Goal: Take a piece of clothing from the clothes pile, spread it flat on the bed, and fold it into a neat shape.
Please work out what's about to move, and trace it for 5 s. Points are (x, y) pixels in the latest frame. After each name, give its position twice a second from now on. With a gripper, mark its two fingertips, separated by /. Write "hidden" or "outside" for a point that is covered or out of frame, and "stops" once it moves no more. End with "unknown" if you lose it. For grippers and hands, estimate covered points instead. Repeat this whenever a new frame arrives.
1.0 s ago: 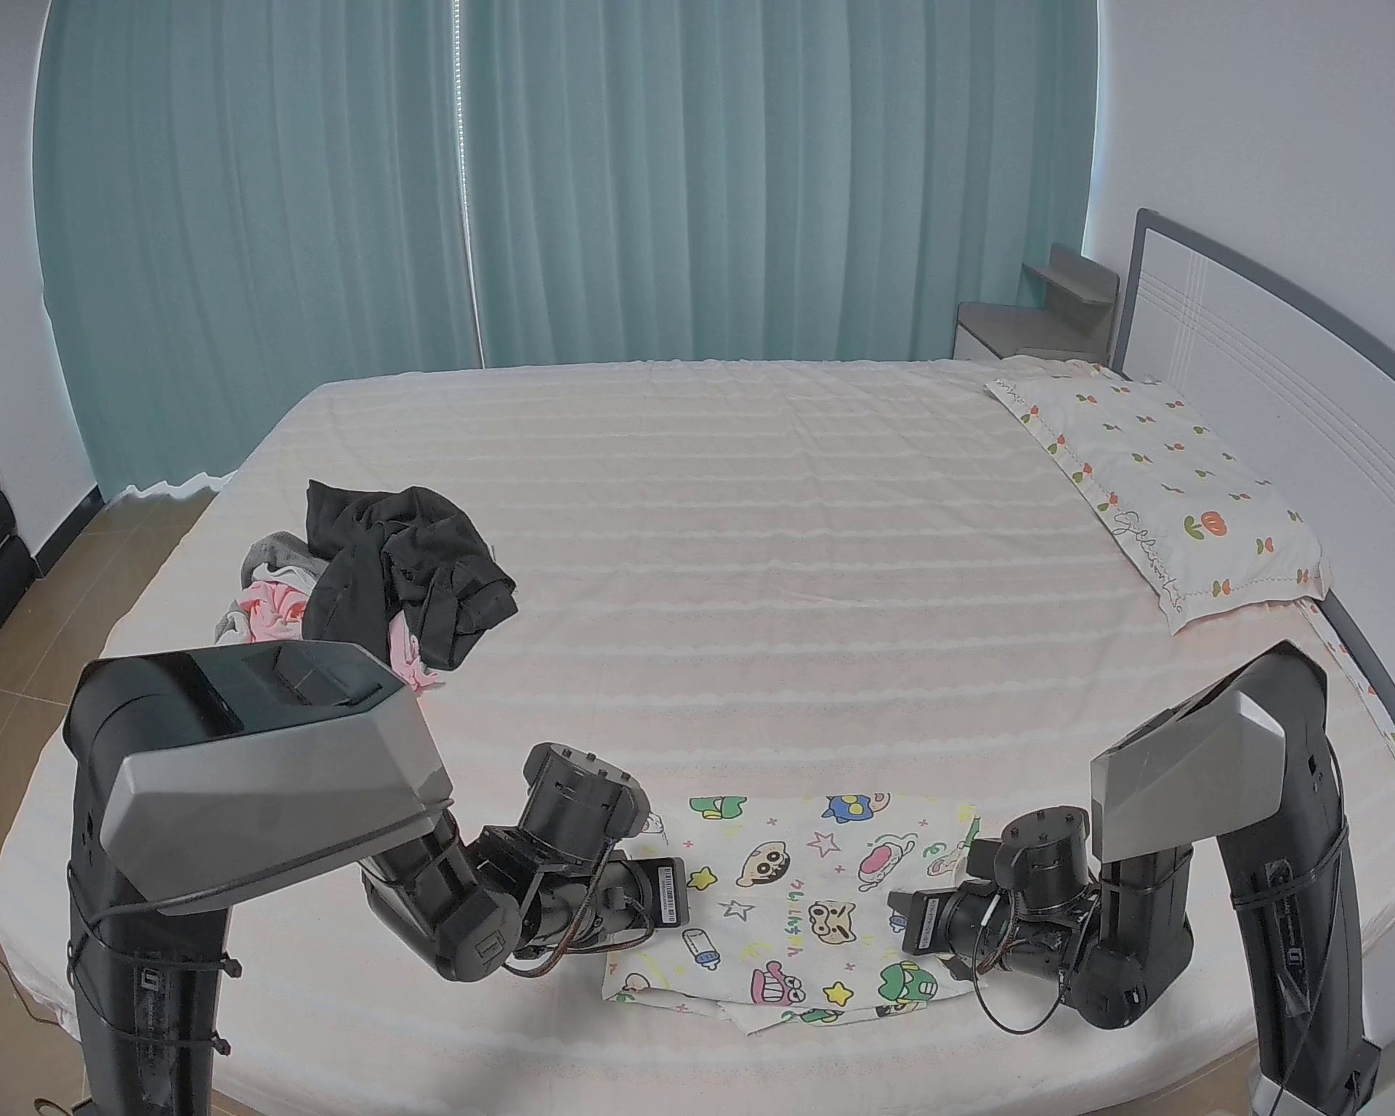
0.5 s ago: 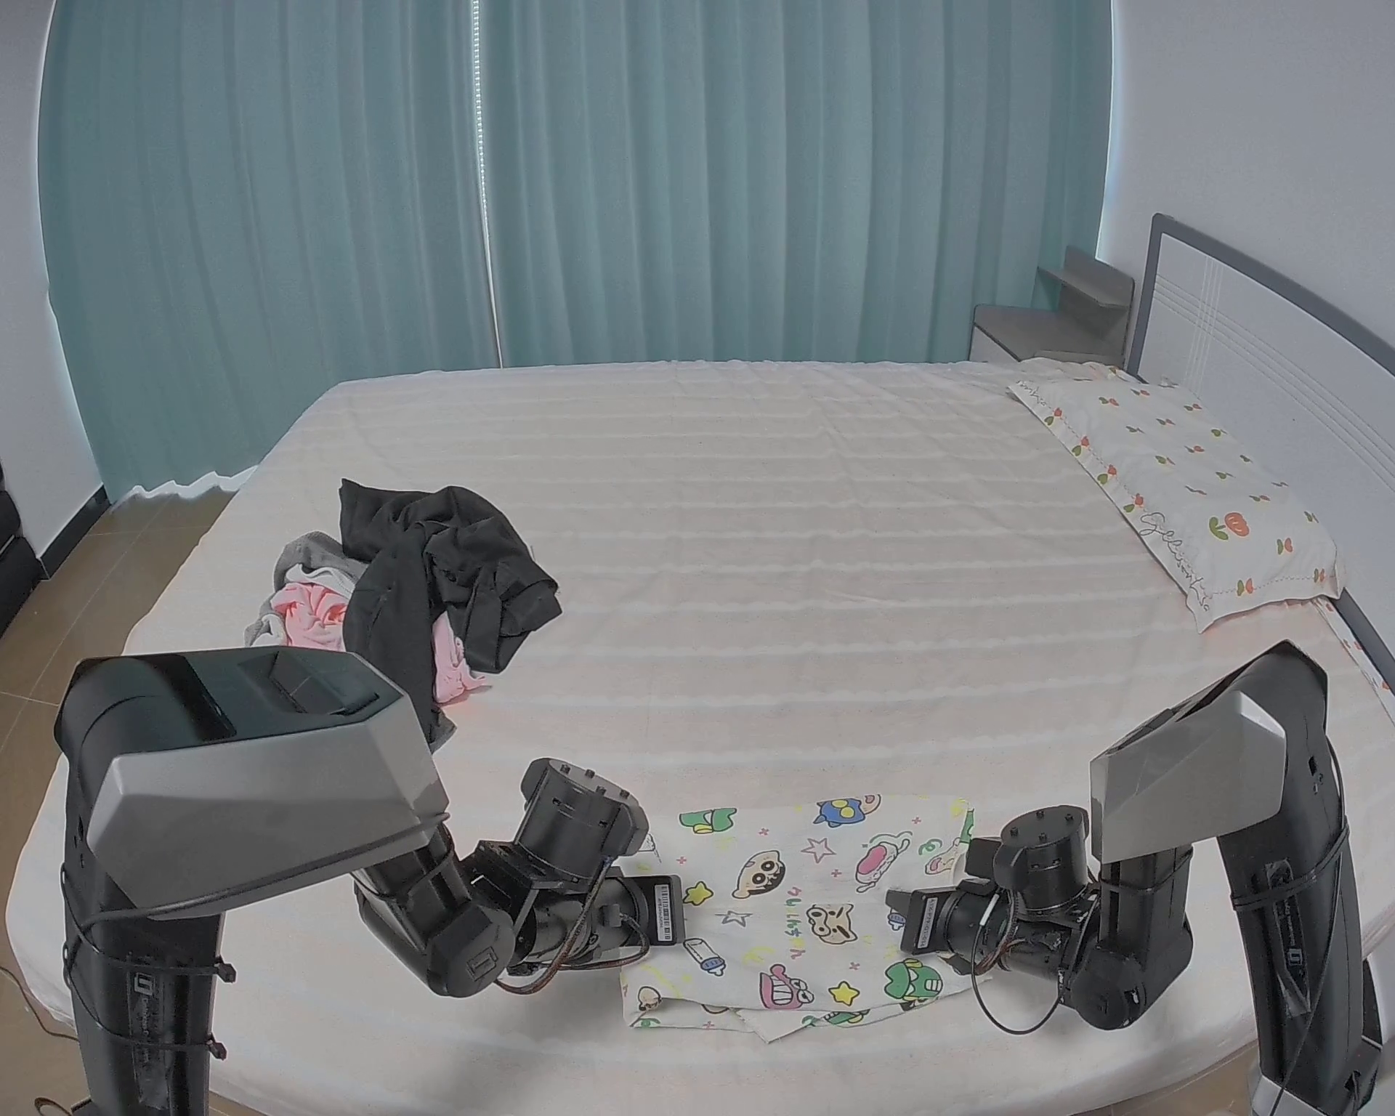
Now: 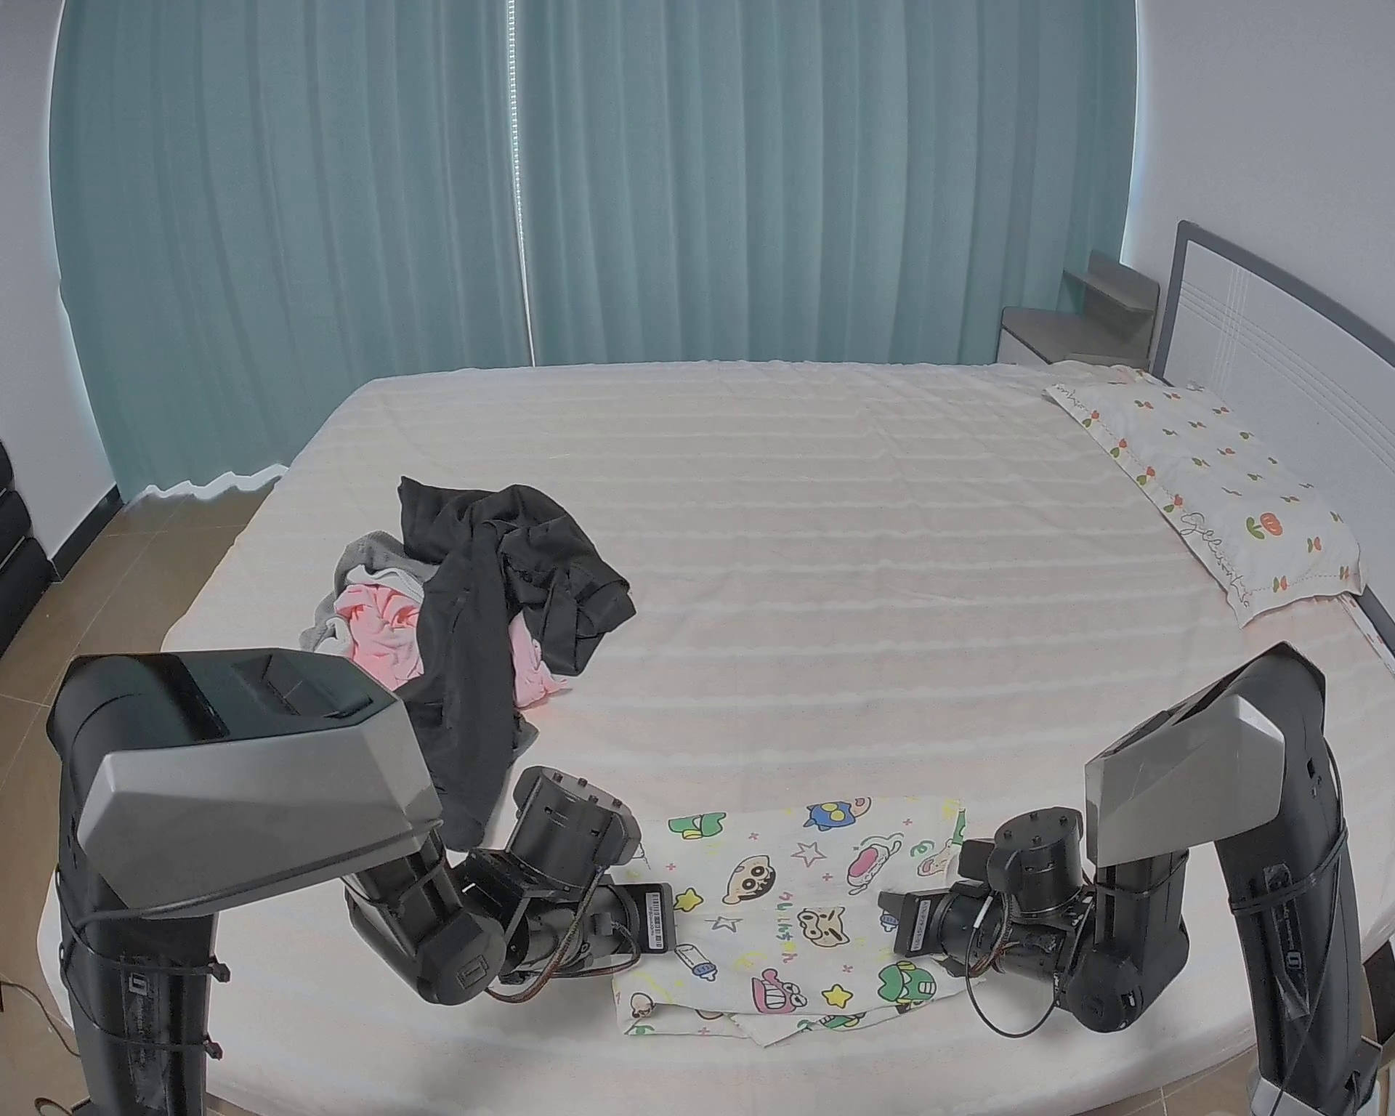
robot's left gripper: (639, 906)/(648, 906) (632, 920)/(641, 920) (602, 923)/(671, 921) (543, 950)/(646, 957) (504, 1002)/(606, 1025) (504, 982)/(604, 985) (501, 960)/(599, 949) (493, 957)/(591, 945) (477, 963)/(575, 951) (463, 968)/(561, 956) (438, 894)/(535, 874)
robot's right gripper: (891, 892)/(897, 892) (891, 894)/(897, 894) (880, 904)/(917, 900) (903, 960)/(988, 937) (943, 998)/(1028, 963) (938, 883)/(1023, 859) (902, 813)/(984, 804) (913, 790)/(994, 791) (941, 856)/(1025, 849) (953, 905)/(1037, 888) (1006, 807)/(1090, 799)

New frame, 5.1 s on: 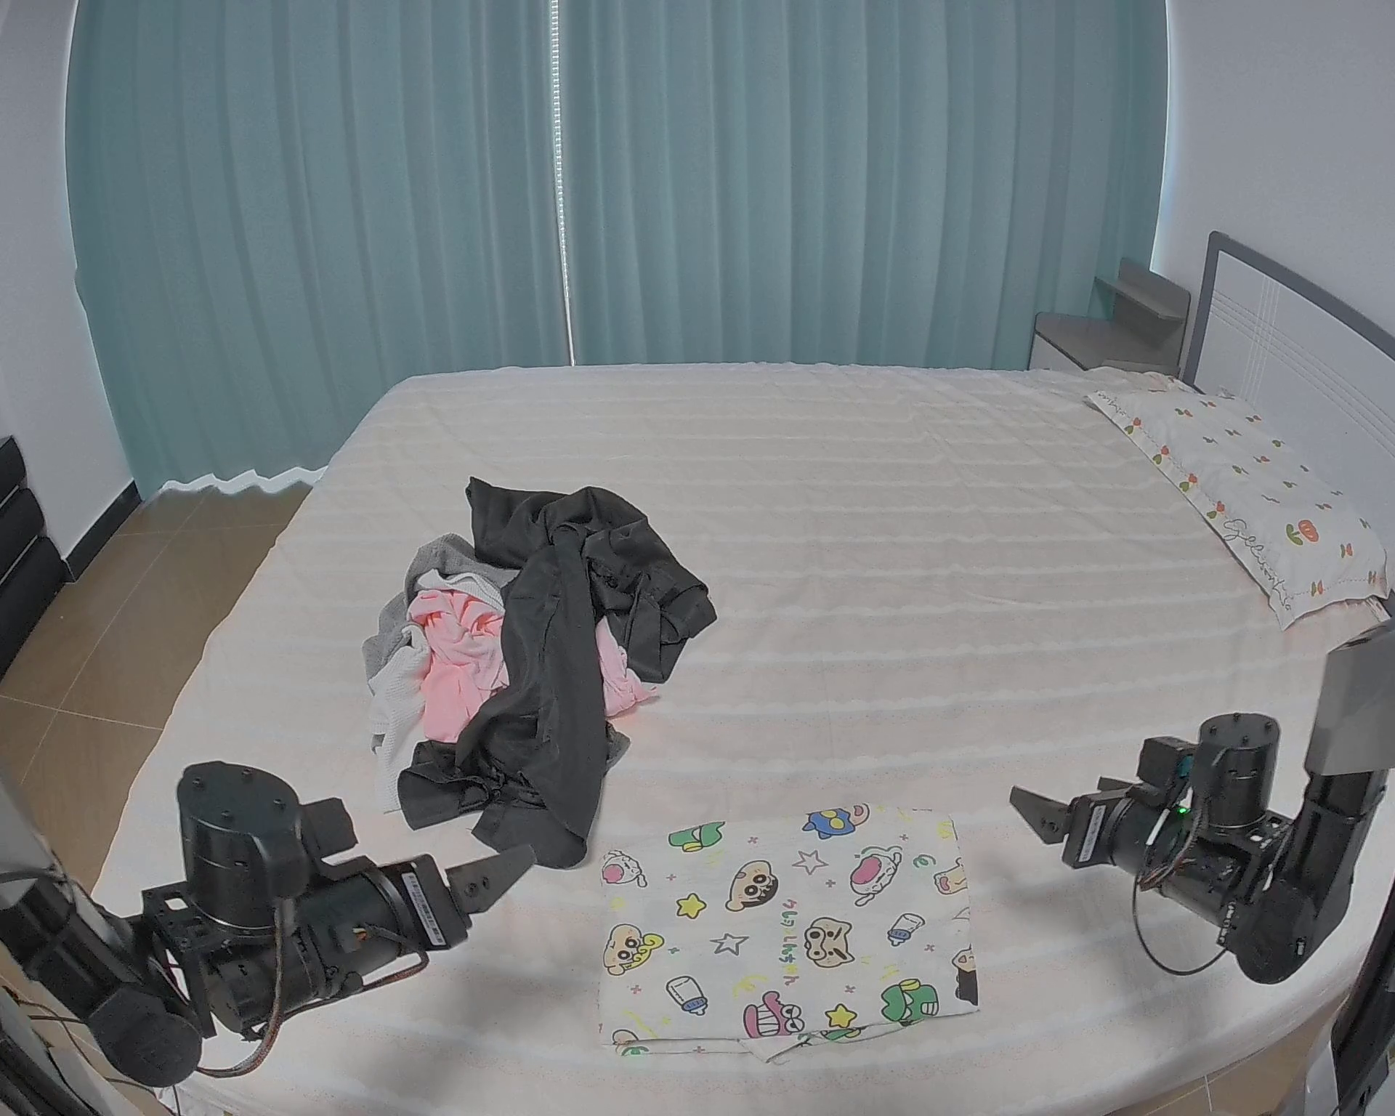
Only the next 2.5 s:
robot's left gripper: (418, 862)/(516, 841) (263, 769)/(370, 755) (85, 746)/(183, 749) outside/(13, 844) outside/(11, 894) (81, 923)/(186, 1006)
robot's right gripper: (1028, 780)/(1112, 773) (1168, 729)/(1243, 723) (1282, 854)/(1349, 818) (1327, 916)/outside (1334, 918)/outside (1334, 918)/outside

